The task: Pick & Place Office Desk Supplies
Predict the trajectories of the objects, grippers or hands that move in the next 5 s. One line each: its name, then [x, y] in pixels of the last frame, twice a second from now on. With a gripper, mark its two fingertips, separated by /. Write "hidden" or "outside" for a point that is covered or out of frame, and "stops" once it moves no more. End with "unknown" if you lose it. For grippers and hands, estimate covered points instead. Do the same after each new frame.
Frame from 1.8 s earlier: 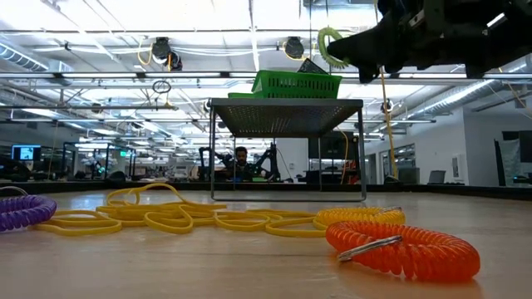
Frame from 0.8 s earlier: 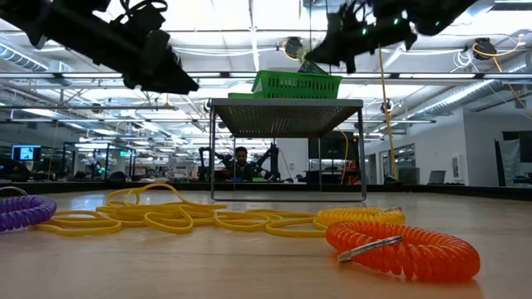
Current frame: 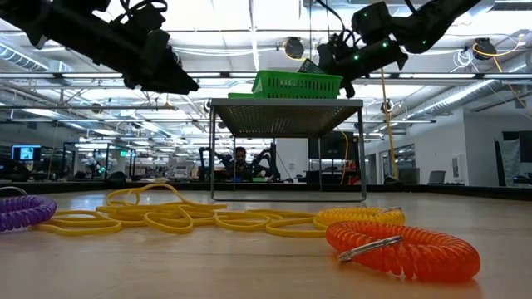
purple coil keychain: [18, 213] [18, 213] [18, 213] [18, 213] [15, 208] [6, 197] [125, 74] [258, 6] [276, 28] [278, 32] [279, 35]
robot's left gripper: [191, 90]/[200, 87] [197, 91]/[202, 83] [159, 93]/[142, 74] [87, 164]/[58, 143] [54, 220]/[19, 209] [16, 237]/[12, 236] [159, 36]/[158, 34] outside [282, 22]/[283, 23] stops
robot's right gripper: [305, 84]/[310, 88] outside/[319, 6] outside outside outside outside outside outside/[333, 10] [285, 20]/[284, 35] [280, 35]/[280, 43] [281, 41]/[281, 42]

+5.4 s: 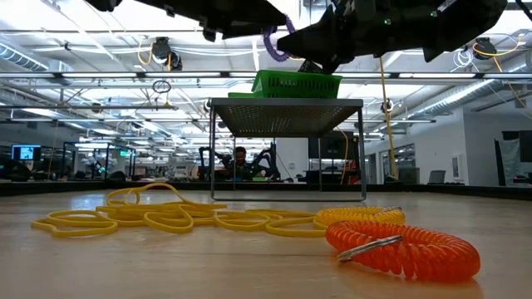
purple coil keychain: [279, 38] [300, 11] hidden hidden hidden hidden hidden hidden hidden hidden hidden
yellow coil keychain: [360, 218] [360, 218] [360, 218] [360, 218] [360, 218] [360, 218] [360, 218] [360, 218] [362, 217] [367, 216] [337, 127]
robot's left gripper: [276, 26]/[285, 18] outside [149, 49]/[158, 40] [148, 71]/[160, 65] [148, 71]/[160, 64] [150, 73]/[161, 63] [150, 72]/[161, 62] [150, 72]/[161, 62] [150, 71]/[161, 62] [150, 72]/[161, 62] [153, 68]/[164, 55]
robot's right gripper: [281, 45]/[281, 45] [303, 15]/[303, 15] [310, 38]/[310, 39] [310, 90]/[312, 91] [306, 62]/[312, 69] outside [358, 14]/[338, 36] [359, 141]/[338, 147] [377, 211]/[352, 211] [368, 236]/[366, 235] [331, 112]/[331, 112]

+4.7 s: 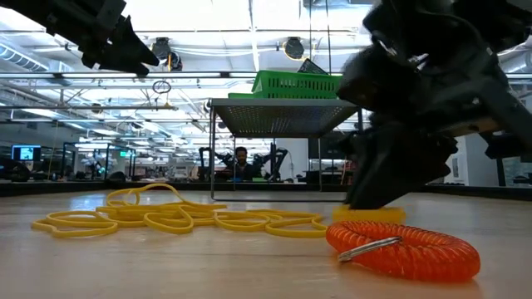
yellow coil keychain: [368, 216] [317, 87] [281, 38] [290, 6] [293, 3] hidden hidden hidden hidden hidden hidden
orange coil keychain: [403, 250] [403, 250] [403, 250] [403, 250] [403, 250] [403, 250] [403, 250] [403, 250] [403, 250] [385, 240] [362, 227]
robot's left gripper: [151, 71]/[161, 62] [158, 74]/[167, 55] [221, 38]/[214, 6] [233, 45]/[228, 18] [226, 36]/[228, 16] [224, 53]/[229, 39] [226, 54]/[227, 37] [239, 36]/[233, 21] [319, 83]/[315, 67] [376, 160]/[387, 154] [328, 229]/[331, 259]
robot's right gripper: [362, 216]/[361, 216] [307, 45]/[307, 45] [282, 31]/[282, 31] outside [302, 26]/[302, 26] [310, 87]/[311, 88] [303, 69]/[308, 73] outside outside outside outside

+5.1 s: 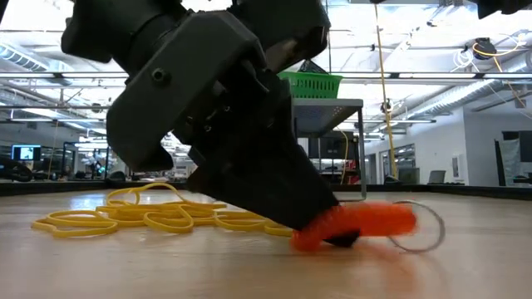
orange coil keychain: [357, 224] [323, 187] [289, 149] [277, 96] [295, 45] [303, 36] [306, 32] [305, 32] [304, 35] hidden hidden
robot's left gripper: [310, 233]/[310, 266] [316, 241]/[314, 262] [314, 193]/[314, 194] [280, 57]/[280, 58] [299, 25]/[300, 26] [300, 25]/[300, 26] [306, 15]/[307, 17] [306, 16]/[306, 17] [305, 8]/[309, 8] outside outside
robot's right gripper: outside outside outside outside [323, 45]/[318, 57] [332, 31]/[320, 52] [311, 27]/[304, 47] [311, 33]/[310, 35] [311, 34]/[310, 36] outside [312, 12]/[313, 12]

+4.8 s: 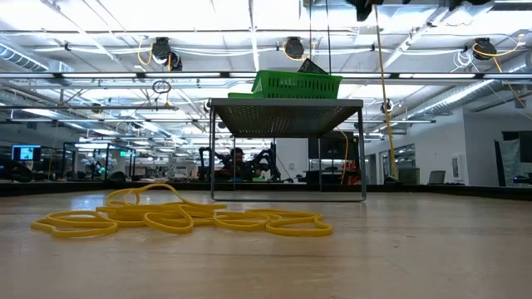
robot's left gripper: outside outside [143, 15]/[147, 5] [139, 25]/[143, 18] [138, 27]/[143, 16] [165, 55]/[156, 44] [183, 152]/[162, 150] [184, 189]/[162, 188] [169, 202]/[148, 205] [173, 199]/[150, 204] [175, 198]/[150, 205]
robot's right gripper: outside [311, 56]/[311, 56] [310, 86]/[311, 87] [310, 83]/[313, 85] [316, 6]/[315, 11] outside outside outside outside outside/[380, 2] [392, 23]/[392, 23]

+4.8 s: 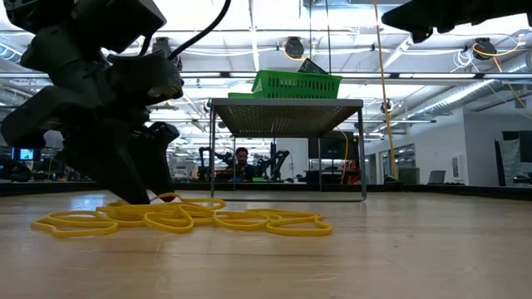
yellow rubber band: [167, 201] [167, 201] [167, 201] [167, 201] [169, 201] [174, 184] [203, 117] [244, 24] [249, 24] [250, 64] hidden
robot's left gripper: [174, 198]/[149, 205] [175, 198]/[150, 205] [174, 198]/[151, 204] [178, 198]/[156, 203] [171, 200]/[159, 203] [168, 200]/[167, 200] [218, 64]/[218, 64] outside outside [253, 49]/[253, 49] [251, 70]/[253, 70]
robot's right gripper: [384, 14]/[383, 16] [407, 39]/[407, 39] [414, 62]/[414, 62] [434, 50]/[434, 50] stops

